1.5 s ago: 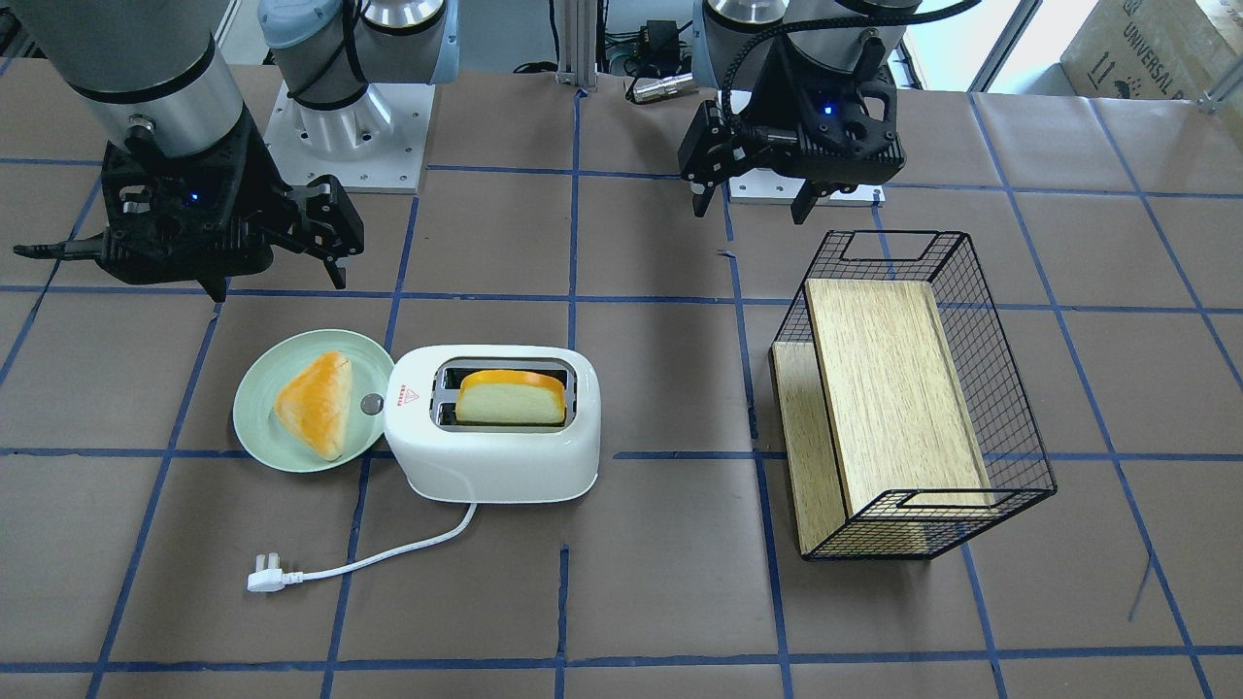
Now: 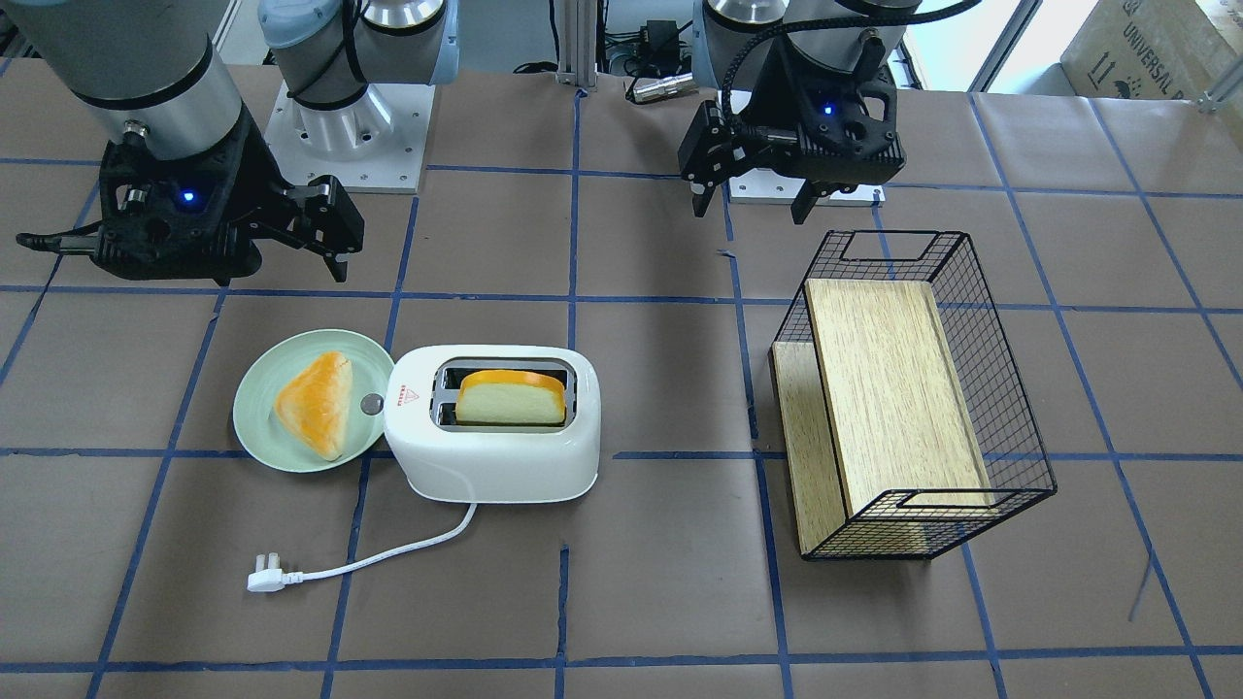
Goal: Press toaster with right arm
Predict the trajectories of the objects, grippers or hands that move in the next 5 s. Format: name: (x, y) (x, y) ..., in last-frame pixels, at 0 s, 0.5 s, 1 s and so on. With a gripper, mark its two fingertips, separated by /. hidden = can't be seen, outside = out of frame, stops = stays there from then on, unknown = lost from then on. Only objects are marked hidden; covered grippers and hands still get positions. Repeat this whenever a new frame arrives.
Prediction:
grey toaster lever knob: (371, 404) (371, 404) (371, 404) (371, 404) (371, 404) (370, 406) (370, 409) (369, 414) (370, 423) stops
left gripper: (225, 284)/(342, 278) (264, 294)/(320, 288) (296, 312)/(309, 307) (312, 348)/(324, 344) (329, 384)/(339, 382) (337, 402)/(347, 400) (343, 414)/(353, 412) (349, 425)/(358, 423) (353, 431)/(363, 429) (358, 437)/(368, 435) (348, 431)/(358, 429)

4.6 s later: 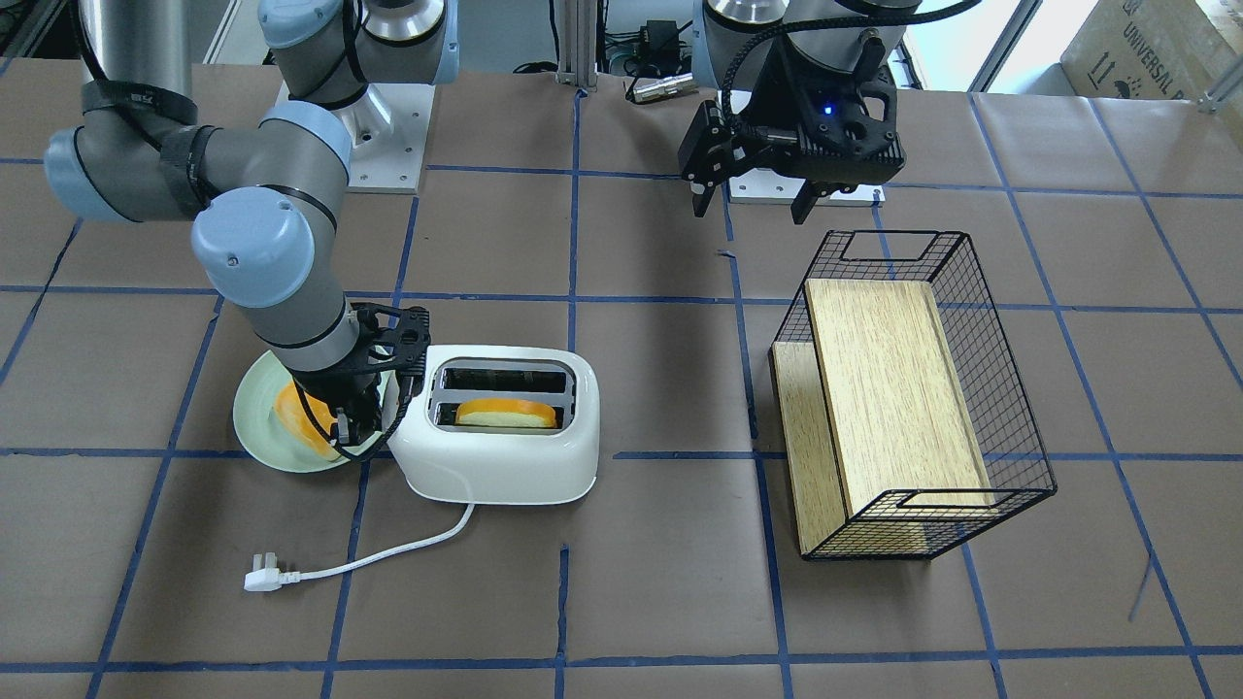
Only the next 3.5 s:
grey toaster lever knob: (371, 435) (371, 420) (371, 406) stops
left gripper: (359, 439)/(369, 437) (344, 428)/(353, 426) (328, 416)/(338, 414) (321, 385)/(332, 382) (317, 347)/(329, 341) (311, 315)/(325, 311) (294, 291)/(328, 287) (266, 280)/(340, 276)

